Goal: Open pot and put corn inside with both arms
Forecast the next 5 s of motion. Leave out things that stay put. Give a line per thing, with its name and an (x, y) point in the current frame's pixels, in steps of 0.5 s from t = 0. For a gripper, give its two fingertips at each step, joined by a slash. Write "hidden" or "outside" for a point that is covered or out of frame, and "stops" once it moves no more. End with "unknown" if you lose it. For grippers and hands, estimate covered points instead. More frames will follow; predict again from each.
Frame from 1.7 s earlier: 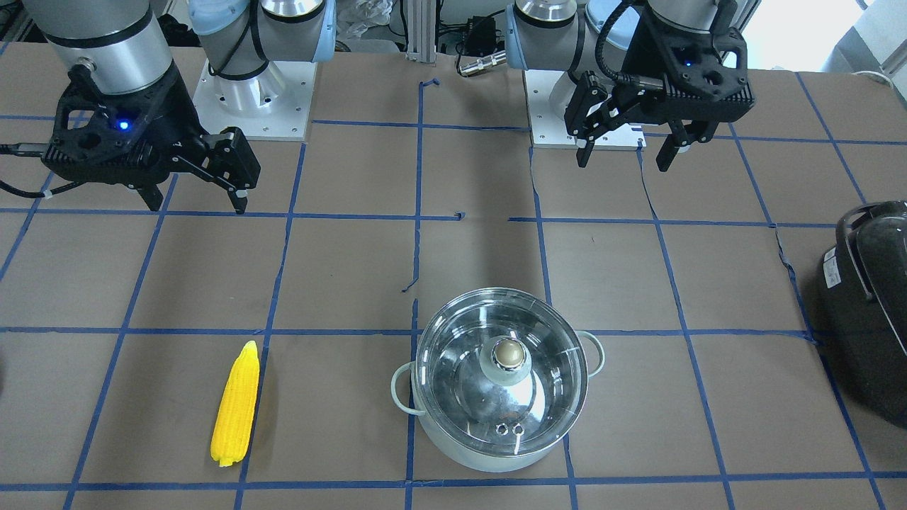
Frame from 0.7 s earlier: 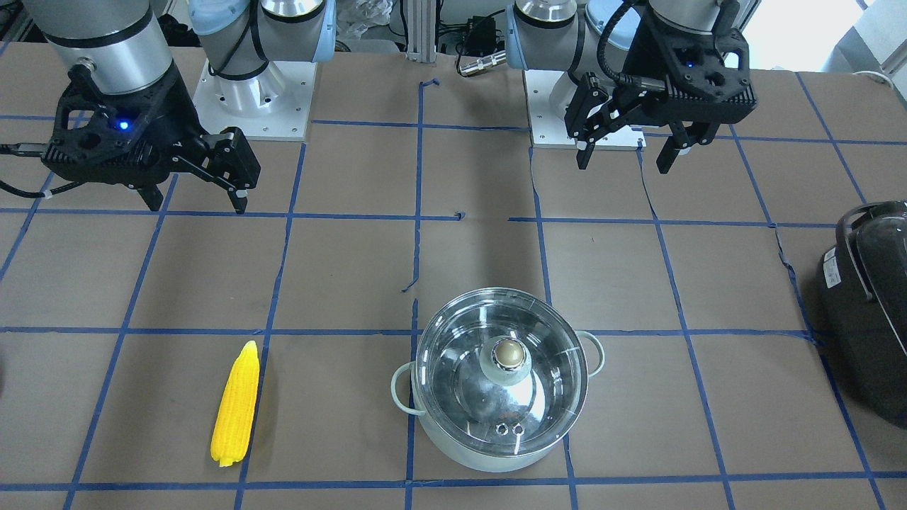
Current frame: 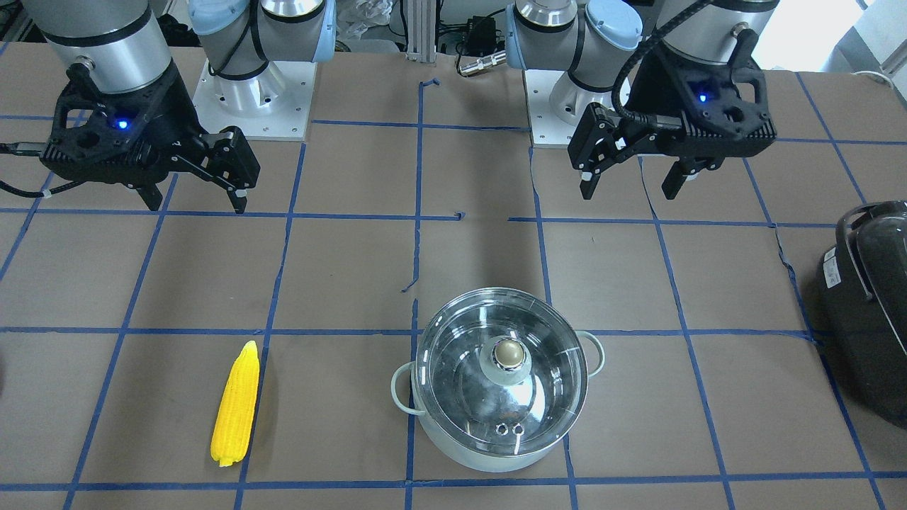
glass pot lid: (502, 371) (502, 371) (502, 371) (502, 371) (502, 371) (505, 369) (510, 367) (570, 360) (675, 349) (716, 348) (712, 356)
robot's left gripper: (649, 231)/(573, 231) (592, 301)/(521, 302) (559, 357)/(494, 356) (549, 365)/(485, 364) (543, 363)/(481, 363) (530, 366)/(490, 365) (529, 363)/(495, 363) (572, 351)/(536, 350) (702, 341)/(666, 338) (761, 358)/(728, 354) (737, 359)/(708, 357)
robot's right gripper: (240, 208)/(162, 205) (240, 208)/(162, 205) (241, 208)/(163, 205) (242, 208)/(164, 206) (243, 208)/(165, 206) (243, 208)/(165, 206) (242, 208)/(165, 206) (243, 208)/(165, 206) (240, 208)/(162, 205) (240, 210)/(162, 207) (232, 251)/(157, 248)

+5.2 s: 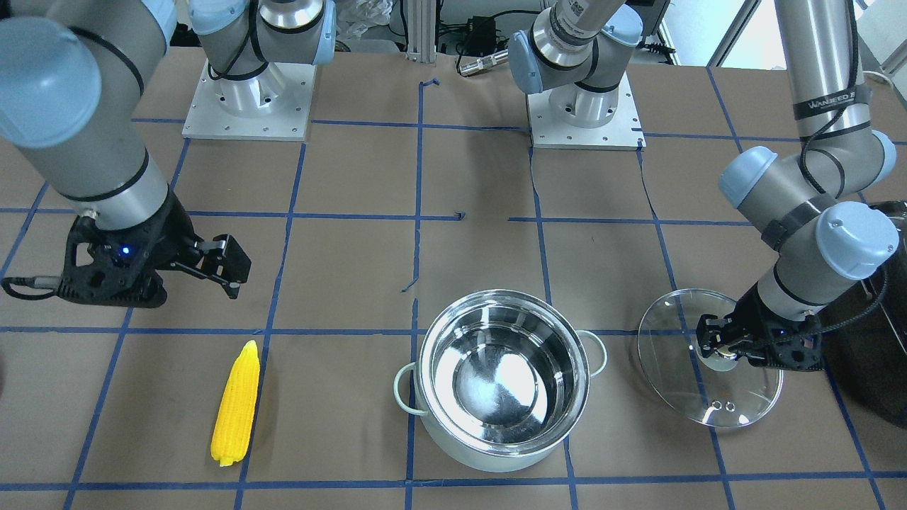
yellow corn cob: (235, 404) (235, 404) (235, 404) (235, 404) (233, 403) (250, 397) (335, 376) (420, 355) (484, 357) (507, 368) (506, 376)
robot's left gripper: (732, 357)/(704, 355) (725, 357)/(697, 355) (732, 356)/(692, 353) (755, 357)/(699, 352) (740, 303)/(675, 294) (694, 223)/(626, 206) (691, 182)/(614, 162) (691, 171)/(612, 152) stops
robot's right gripper: (233, 288)/(161, 284) (231, 371)/(167, 371) (243, 410)/(185, 408) (259, 416)/(207, 413) (250, 418)/(223, 417) (248, 414)/(225, 414) (324, 395)/(297, 395) (465, 360)/(440, 363) (520, 367)/(497, 371) (520, 375)/(499, 379) (520, 376)/(498, 380)

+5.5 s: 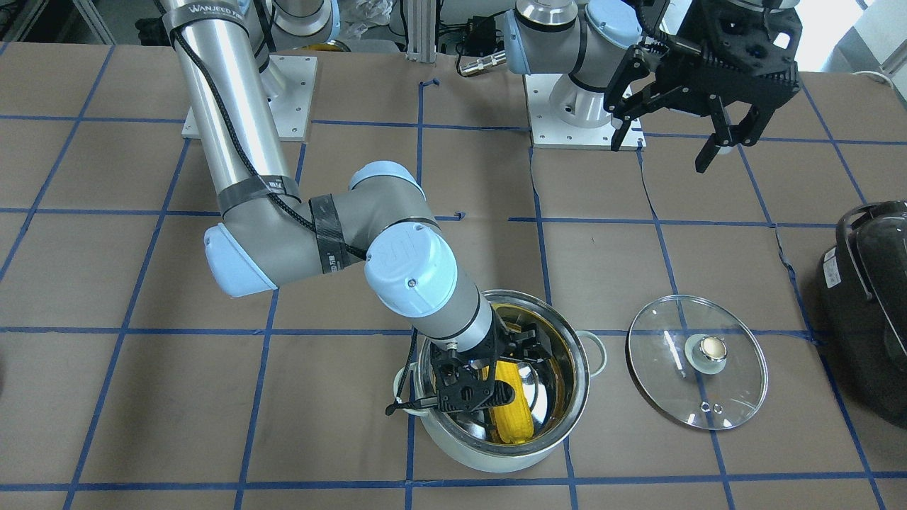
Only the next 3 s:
robot's left gripper: (694, 168)/(616, 149) (694, 167)/(617, 148) (692, 168)/(616, 149) (690, 171)/(614, 151) (701, 171)/(623, 160) (693, 170)/(620, 170) (680, 186)/(605, 187)
robot's right gripper: (531, 364)/(481, 372) (484, 322)/(421, 328) (357, 272)/(286, 271) (251, 202)/(171, 200) (243, 181)/(163, 178) (249, 185)/(169, 184) (250, 189)/(170, 190)

